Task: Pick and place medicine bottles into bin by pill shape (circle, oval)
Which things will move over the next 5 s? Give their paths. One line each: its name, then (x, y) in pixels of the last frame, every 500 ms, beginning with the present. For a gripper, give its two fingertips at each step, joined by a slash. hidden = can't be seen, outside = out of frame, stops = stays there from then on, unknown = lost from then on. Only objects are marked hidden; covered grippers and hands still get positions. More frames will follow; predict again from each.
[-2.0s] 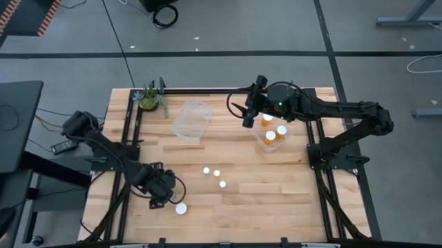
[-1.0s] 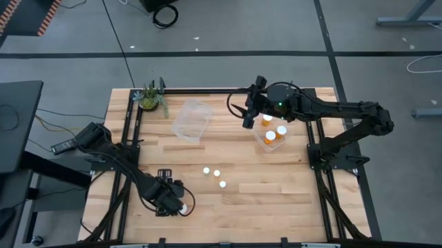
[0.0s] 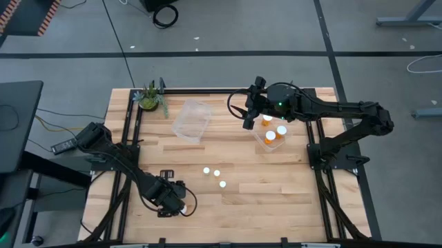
robot's left gripper: (173, 193)/(172, 198) (178, 181)/(178, 186) (192, 157)/(191, 162) (199, 126)/(199, 131) (199, 104)/(200, 109) (193, 109)/(194, 114) (192, 107)/(194, 114) (190, 101)/(193, 111) (204, 126)/(204, 136) (201, 138)/(201, 148) (208, 151)/(207, 162)
robot's right gripper: (231, 106)/(235, 92) (231, 106)/(235, 92) (231, 106)/(235, 92) (231, 106)/(235, 93) (231, 106)/(235, 93) (232, 107)/(235, 93) (232, 107)/(235, 94) (232, 107)/(235, 94) (233, 107)/(236, 94) (248, 107)/(253, 95) (268, 99)/(274, 87)

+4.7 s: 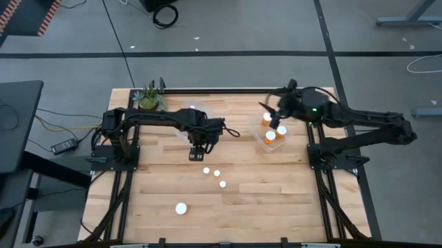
robot's left gripper: (202, 142)/(201, 152) (208, 157)/(207, 169) (210, 165)/(208, 178) (208, 167)/(206, 178) (208, 170)/(207, 176) (208, 164)/(207, 170) (209, 139)/(208, 145) (204, 118)/(204, 123) (202, 110)/(203, 115) (199, 116)/(200, 121) (199, 117)/(201, 122)
robot's right gripper: (258, 103)/(264, 92) (268, 99)/(274, 88) stops

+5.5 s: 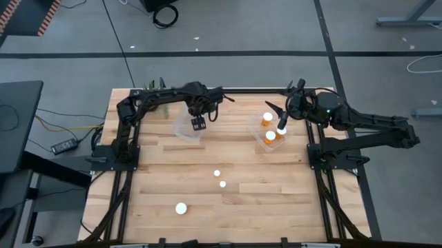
robot's left gripper: (195, 112)/(197, 122) (210, 123)/(211, 133) (220, 151)/(218, 161) (223, 170)/(219, 180) (222, 170)/(218, 179) (221, 170)/(217, 179) (219, 172)/(217, 178) (213, 168)/(211, 173) (207, 154)/(205, 160) (206, 132)/(205, 139) (198, 118)/(199, 124)

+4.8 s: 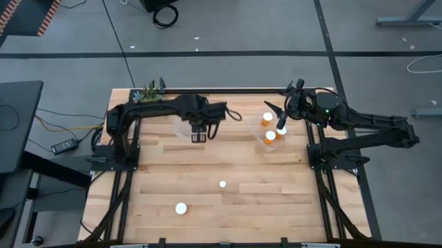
robot's left gripper: (201, 120)/(202, 126) (187, 122)/(188, 127) (186, 124)/(186, 129) (182, 127)/(183, 133) (186, 124)/(187, 132) (199, 122)/(200, 130) (215, 146)/(215, 154) (227, 167)/(226, 175) (230, 179)/(229, 188) (226, 182)/(224, 190) (226, 183)/(224, 188)

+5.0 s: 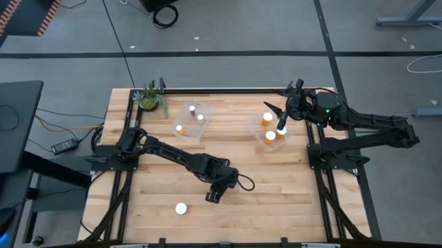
robot's left gripper: (226, 183)/(224, 188) (220, 171)/(219, 177) (209, 145)/(209, 151) (204, 129)/(204, 135) (198, 122)/(199, 128) (193, 124)/(194, 130) (197, 123)/(198, 129) (197, 123)/(199, 128) (198, 123)/(199, 128) (196, 123)/(198, 130) (193, 122)/(195, 129)

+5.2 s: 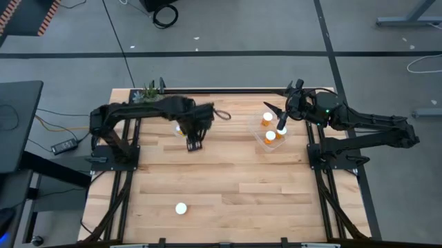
large orange pill bottle: (181, 208) (181, 208) (181, 208) (181, 208) (183, 208) (187, 207) (193, 204) (200, 202) (215, 177) (231, 154) (247, 136)
robot's left gripper: (196, 134)/(198, 141) (194, 179)/(194, 187) (170, 193)/(171, 200) (166, 204)/(166, 208) (175, 205)/(177, 212) (183, 205)/(185, 217) (189, 205)/(189, 215) (201, 197)/(200, 207) (217, 171)/(217, 180) (230, 148)/(231, 156) (242, 129)/(244, 137)

